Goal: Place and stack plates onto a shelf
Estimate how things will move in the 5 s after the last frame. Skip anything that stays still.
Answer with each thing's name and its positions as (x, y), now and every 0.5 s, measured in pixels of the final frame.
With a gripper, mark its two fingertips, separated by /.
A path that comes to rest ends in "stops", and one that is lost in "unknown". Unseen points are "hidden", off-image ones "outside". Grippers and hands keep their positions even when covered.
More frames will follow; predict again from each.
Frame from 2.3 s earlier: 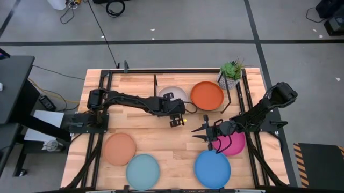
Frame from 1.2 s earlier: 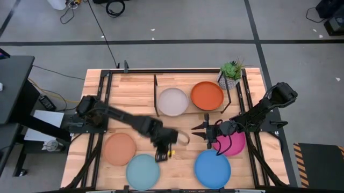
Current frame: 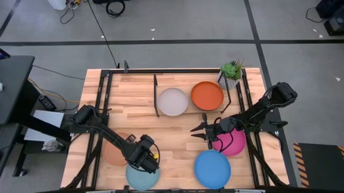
peach plate: (119, 149) (119, 149) (120, 148) (126, 144) (131, 139) (144, 129) (160, 116) (175, 104) (174, 103) stops
robot's left gripper: (143, 147)/(145, 148) (137, 147)/(138, 148) (133, 145)/(138, 147) (134, 145)/(136, 146) (139, 146)/(139, 146) (159, 148)/(159, 148) (176, 129)/(176, 129) (179, 118)/(179, 118) (176, 115)/(176, 116) (175, 114)/(176, 118) (172, 110)/(173, 113)

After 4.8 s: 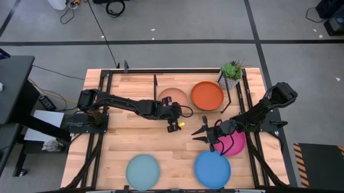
teal plate: (143, 172) (143, 172) (143, 172) (143, 172) (143, 169) (142, 168) (142, 173) (145, 174) (148, 175) (168, 155) (182, 125)
robot's left gripper: (178, 112)/(179, 116) (172, 110)/(173, 113) (172, 131)/(173, 134) (153, 153)/(154, 157) (148, 154)/(148, 158) (148, 154)/(148, 158) (150, 156)/(150, 160) (147, 154)/(147, 158) (147, 156)/(147, 156) (165, 136)/(165, 136) (177, 107)/(177, 107)
robot's right gripper: (192, 139)/(192, 135) (193, 140)/(192, 137) (193, 140)/(192, 136) (193, 140)/(192, 136) (193, 140)/(192, 136) (193, 140)/(192, 136) (193, 140)/(192, 136) (193, 140)/(192, 136) (193, 140)/(192, 136) (194, 142)/(193, 138) (198, 149)/(196, 145)

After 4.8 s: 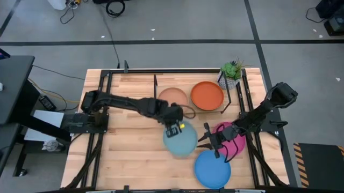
teal plate: (180, 139) (184, 105) (178, 102) (174, 101) stops
robot's left gripper: (174, 122)/(174, 122) (175, 92)/(175, 92) (168, 86)/(168, 86) (165, 87)/(165, 87) (167, 84)/(169, 88) (179, 103)/(180, 107) (184, 107)/(185, 111) (183, 108)/(184, 112) (181, 108)/(182, 112) (190, 122)/(191, 126) (187, 151)/(185, 155)

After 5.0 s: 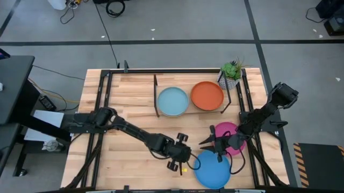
blue plate: (212, 169) (212, 169) (212, 169) (212, 169) (211, 167) (207, 159) (202, 150) (204, 125) (207, 99) (207, 92) (207, 94)
robot's left gripper: (187, 152)/(185, 156) (176, 155)/(175, 157) (164, 151)/(164, 151) (159, 146)/(159, 146) (151, 140)/(151, 140) (151, 140)/(151, 141) (151, 140)/(151, 141) (151, 141)/(151, 141) (152, 139)/(152, 139) (153, 134)/(153, 134) (153, 134)/(153, 135)
robot's right gripper: (200, 148)/(199, 144) (195, 148)/(194, 145) (196, 151)/(195, 148) (200, 155)/(199, 148) (202, 157)/(200, 151) (202, 152)/(202, 151) (199, 138)/(199, 138) (200, 104)/(200, 103) (208, 78)/(208, 77) (208, 79)/(208, 77) (204, 88)/(205, 86)

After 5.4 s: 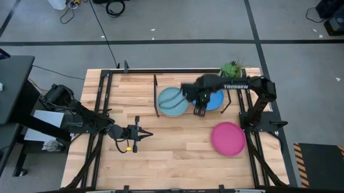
pink plate: (228, 139) (228, 139) (228, 139) (223, 138) (214, 132) (200, 117) (201, 109) (205, 103) (209, 96) stops
robot's left gripper: (153, 134)/(153, 134) (153, 134)/(153, 134) (154, 134)/(154, 134) (154, 134)/(154, 134) (154, 134)/(154, 134) (154, 134)/(154, 134) (153, 134)/(153, 134) (153, 134)/(153, 134) (153, 136)/(153, 136) (141, 146)/(141, 147) (137, 133)/(137, 133)
robot's right gripper: (201, 107)/(202, 103) (210, 138)/(211, 135) (218, 152)/(221, 146) (218, 152)/(219, 148) (213, 154)/(213, 153) (203, 137)/(203, 136) (206, 117)/(206, 116) (210, 112)/(211, 110) (206, 112)/(207, 107) (202, 124)/(202, 119) (212, 120)/(211, 115)

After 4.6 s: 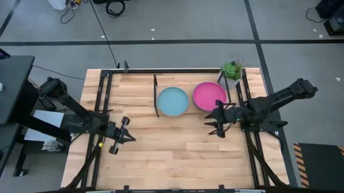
teal plate: (173, 101) (173, 101) (175, 105) (176, 106) (176, 106) (175, 106) (173, 107) (171, 107) stops
pink plate: (210, 96) (210, 96) (211, 98) (212, 98) (212, 98) (211, 98) (209, 99) (207, 100) stops
wooden shelf with black frame: (191, 98) (191, 98) (193, 100) (193, 100) (194, 101) (193, 101) (190, 102) (188, 102) stops
robot's left gripper: (137, 141)/(137, 141) (137, 131)/(137, 131) (136, 125)/(136, 125) (136, 122)/(136, 122) (136, 122)/(136, 122) (136, 122)/(136, 122) (136, 121)/(136, 122) (136, 122)/(136, 122) (136, 122)/(136, 122) (136, 121)/(136, 122) (136, 125)/(136, 125)
robot's right gripper: (204, 124)/(204, 119) (213, 119)/(213, 115) (216, 120)/(216, 115) (217, 121)/(216, 117) (218, 106)/(218, 103) (221, 93)/(222, 92) (218, 98)/(218, 97) (213, 96)/(213, 95) (212, 90)/(213, 89) (210, 90)/(210, 89) (209, 102)/(209, 100)

